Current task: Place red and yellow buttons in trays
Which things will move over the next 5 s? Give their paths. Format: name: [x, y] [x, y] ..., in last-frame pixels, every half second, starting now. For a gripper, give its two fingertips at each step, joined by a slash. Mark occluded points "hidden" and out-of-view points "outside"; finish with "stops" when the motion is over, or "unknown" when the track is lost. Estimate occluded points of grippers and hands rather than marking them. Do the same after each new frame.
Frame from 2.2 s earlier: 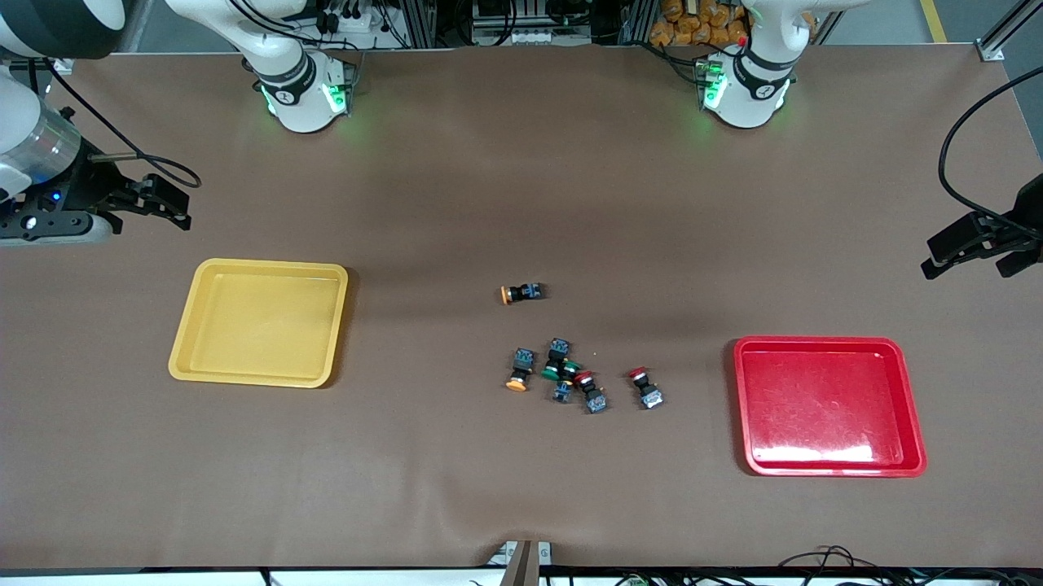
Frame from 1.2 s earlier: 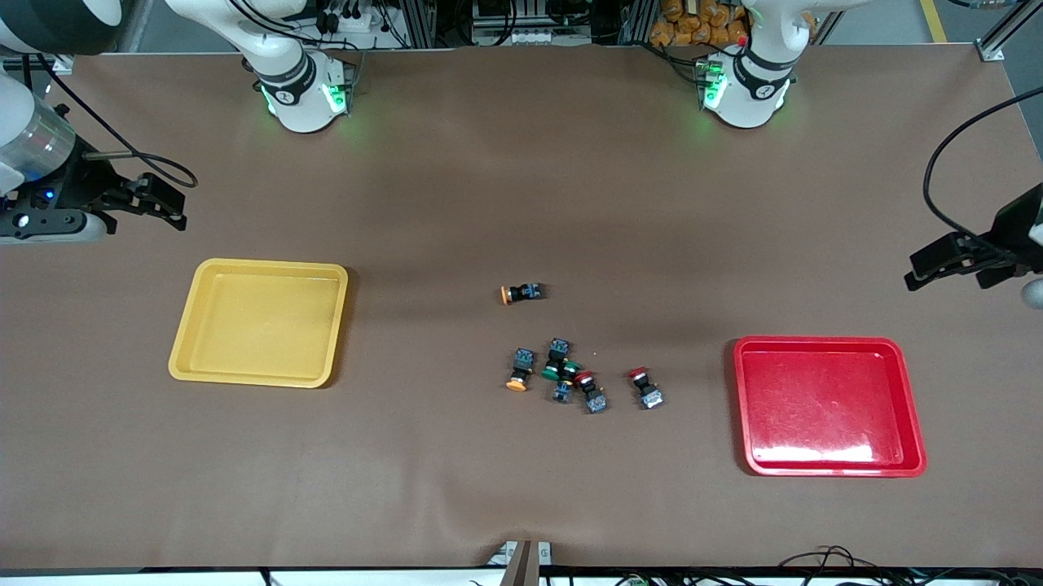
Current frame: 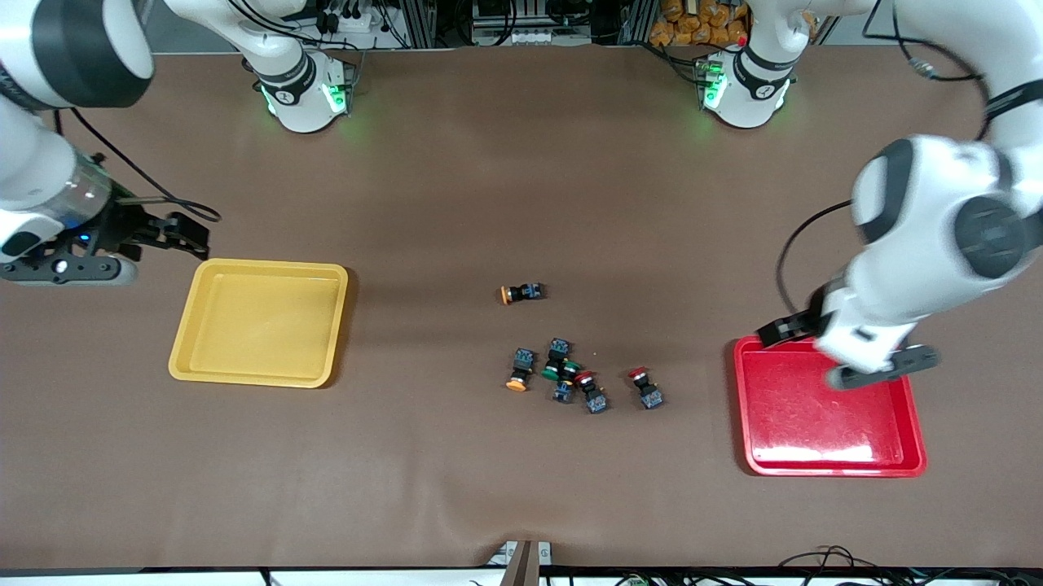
yellow push button: [521, 293] [521, 293] [521, 293] [521, 293] [521, 293] [521, 293] [521, 293] [512, 296] [437, 304] [326, 314] hidden
red push button: [645, 387] [645, 387] [645, 387] [645, 387] [645, 387] [645, 387] [647, 388] [669, 393] [725, 396] [794, 397] [826, 398]
robot's left gripper: [769, 342]/[822, 327] [698, 374]/[745, 355] [669, 391]/[712, 373] [648, 404]/[689, 386] [632, 411]/[672, 395] [632, 411]/[668, 397] [643, 412]/[660, 405] [661, 416]/[678, 409] [729, 423]/[749, 417] [791, 423]/[812, 420] [836, 414]/[857, 415]
robot's right gripper: [141, 255]/[204, 254] [294, 252]/[345, 269] [390, 274]/[424, 305] [447, 283]/[469, 321] [498, 278]/[512, 318] [509, 275]/[522, 314] [520, 283]/[526, 300] [518, 287]/[523, 300] [451, 296]/[460, 309] [324, 314]/[337, 320] [241, 325]/[255, 324]

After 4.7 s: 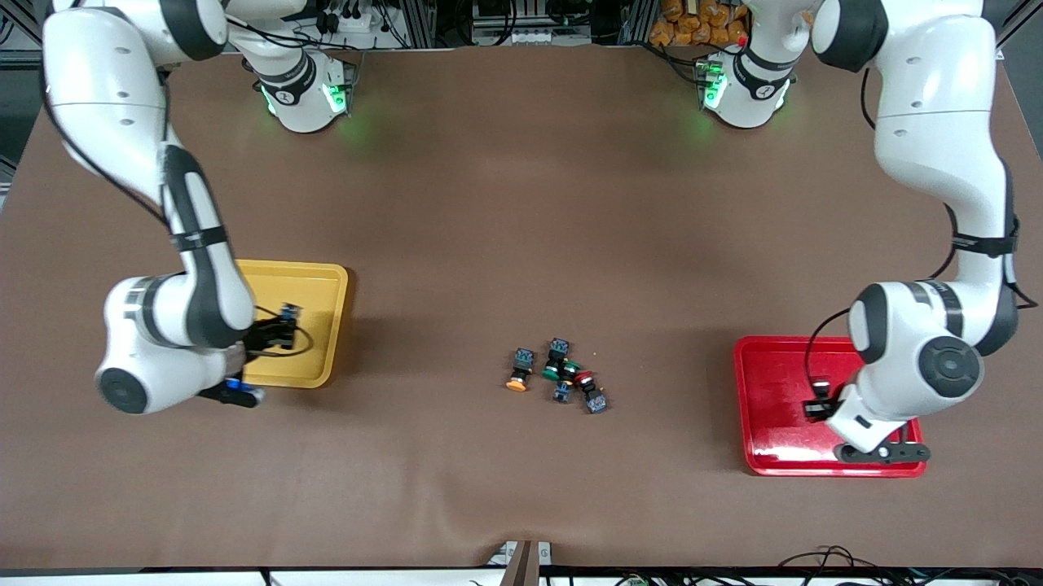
yellow push button: [282, 317] hidden hidden hidden [225, 313] [225, 313] [225, 313] [225, 313] [225, 313] hidden hidden
yellow push button: [520, 370] [520, 370] [520, 370] [520, 370] [520, 370] [520, 370] [520, 370] [511, 376] [447, 391] [342, 380] [319, 365]
red push button: [821, 397] [828, 398] [836, 399] [843, 400] [843, 400] hidden [843, 400] stops
robot's left gripper: [814, 419]/[835, 418] [839, 415]/[860, 416] [838, 415]/[859, 418] [835, 417]/[859, 421] [813, 424]/[859, 430] [757, 433]/[804, 427] [688, 426]/[729, 406] [633, 415]/[671, 392] [600, 420]/[636, 399] [580, 410]/[616, 392] [583, 408]/[613, 396]
robot's right gripper: [280, 320]/[294, 323] [231, 326]/[250, 323] [257, 323]/[295, 327] [335, 321]/[372, 342] [437, 340]/[468, 369] [496, 348]/[530, 368] [511, 349]/[541, 363] [521, 358]/[537, 367] [454, 366]/[470, 376] [338, 350]/[356, 355] [288, 322]/[305, 324]

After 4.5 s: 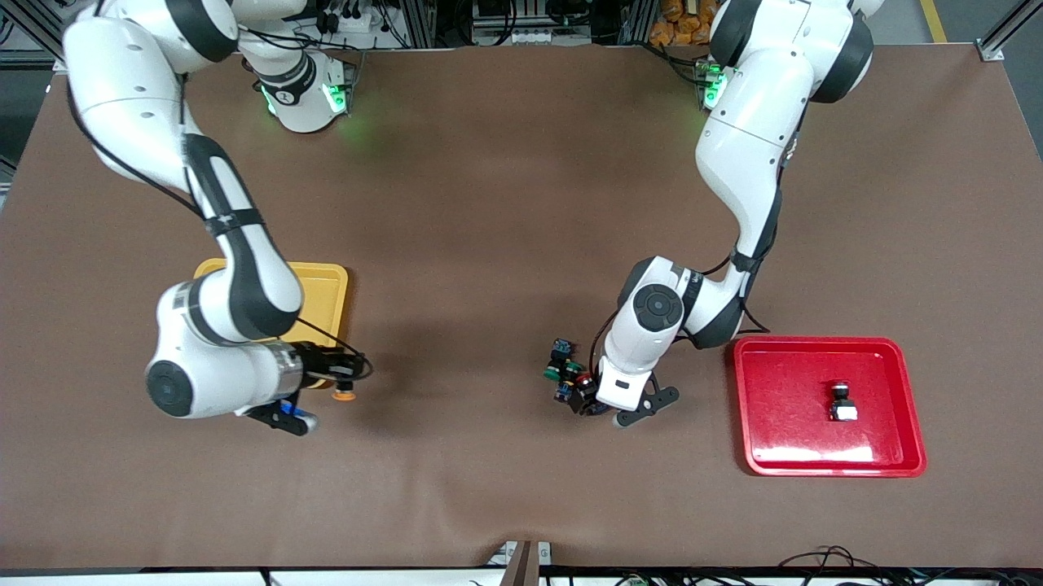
yellow push button: [344, 381] [321, 366] [298, 351] [279, 339] stops
red push button: [592, 392] [602, 397] [612, 402] [632, 406] [696, 410] [760, 414] [797, 414] [805, 416] stops
robot's left gripper: [581, 411]/[617, 392] [582, 408]/[614, 395] [594, 410]/[612, 403] [633, 423]/[652, 415] [701, 438]/[721, 431] [751, 435]/[772, 432] [794, 428]/[816, 429] [788, 423]/[835, 425] [830, 413]/[886, 412] [878, 367]/[941, 364] [909, 280]/[975, 277]
robot's right gripper: [344, 352]/[362, 357] [289, 323]/[306, 324] [263, 318]/[283, 318] [241, 351]/[284, 342] [164, 294]/[222, 275] [99, 204]/[165, 192] [100, 186]/[164, 179] [105, 185]/[176, 176] stops

